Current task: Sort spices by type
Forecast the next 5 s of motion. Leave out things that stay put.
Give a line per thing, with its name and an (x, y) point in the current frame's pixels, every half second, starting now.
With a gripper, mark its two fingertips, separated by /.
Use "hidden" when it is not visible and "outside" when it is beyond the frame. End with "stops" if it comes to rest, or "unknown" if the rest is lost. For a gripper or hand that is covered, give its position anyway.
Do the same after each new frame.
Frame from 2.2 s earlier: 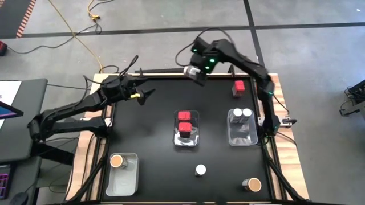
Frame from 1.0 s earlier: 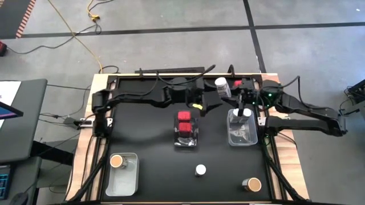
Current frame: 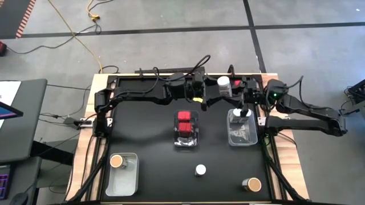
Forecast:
white-capped spice jar: (225, 87) (221, 87) (218, 88) (218, 88) (218, 88) (215, 89) (210, 91) (206, 93) (204, 94) stops
robot's left gripper: (224, 82)/(225, 97) (224, 84)/(225, 98) (224, 87)/(225, 95) (224, 87)/(224, 95) (224, 87)/(224, 95) (223, 84)/(224, 91) (217, 81)/(218, 88) (207, 90)/(207, 97) (206, 95)/(206, 102) stops
robot's right gripper: (223, 98)/(223, 91) (217, 98)/(217, 91) (217, 98)/(217, 91) (217, 99)/(217, 91) (217, 97)/(217, 90) (217, 99)/(217, 90) (217, 106)/(219, 96) (217, 98)/(219, 87) (204, 92)/(205, 80) stops

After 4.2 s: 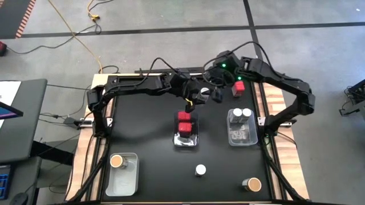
white-capped spice jar: (203, 95) (203, 95) (202, 95) (202, 96) (202, 96) (202, 96) (202, 96) (212, 96) (233, 105) (249, 118) (249, 121)
robot's right gripper: (202, 94)/(203, 82) (203, 92)/(205, 80) (202, 93)/(205, 81) (201, 100)/(203, 87) (202, 102)/(203, 88) (200, 102)/(200, 92) (201, 101)/(201, 94) (211, 102)/(211, 94) (233, 104)/(234, 96) (250, 123)/(249, 115) (249, 125)/(248, 118)

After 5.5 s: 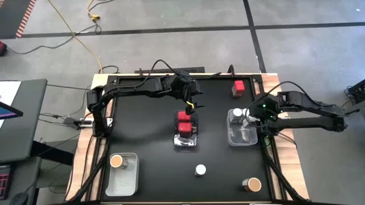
white-capped spice jar: (249, 120) (250, 120) (251, 120) (248, 122) (243, 123) (240, 124) (238, 125) (236, 125) stops
robot's right gripper: (250, 125)/(249, 117) (249, 124)/(249, 117) (255, 121)/(252, 113) (254, 126)/(251, 119) (245, 128)/(243, 120) (240, 128)/(238, 121) (239, 129)/(237, 122) (238, 130)/(236, 122) (236, 130)/(233, 122) stops

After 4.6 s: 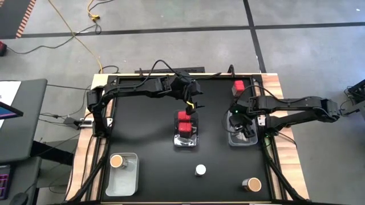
robot's right gripper: (236, 132)/(233, 125) (236, 132)/(232, 124) (235, 132)/(232, 124) (236, 131)/(232, 123) (237, 127)/(235, 118) (242, 125)/(248, 120) (241, 136)/(249, 134) (236, 140)/(245, 137) (234, 136)/(241, 133) (236, 133)/(243, 130) (233, 131)/(241, 128)

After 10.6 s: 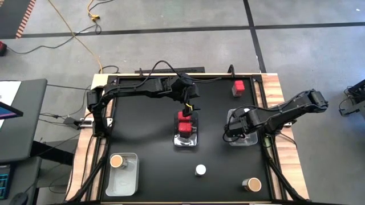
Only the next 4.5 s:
white-capped spice jar: (237, 126) (240, 126) (243, 126) (245, 126) stops
robot's right gripper: (235, 128)/(243, 126) (241, 125)/(249, 124) (244, 124)/(253, 123) (243, 125)/(252, 125) (245, 125)/(253, 124) (245, 125)/(253, 124) (244, 124)/(255, 124) (246, 122)/(258, 122) (244, 120)/(255, 119) (241, 121)/(252, 120)

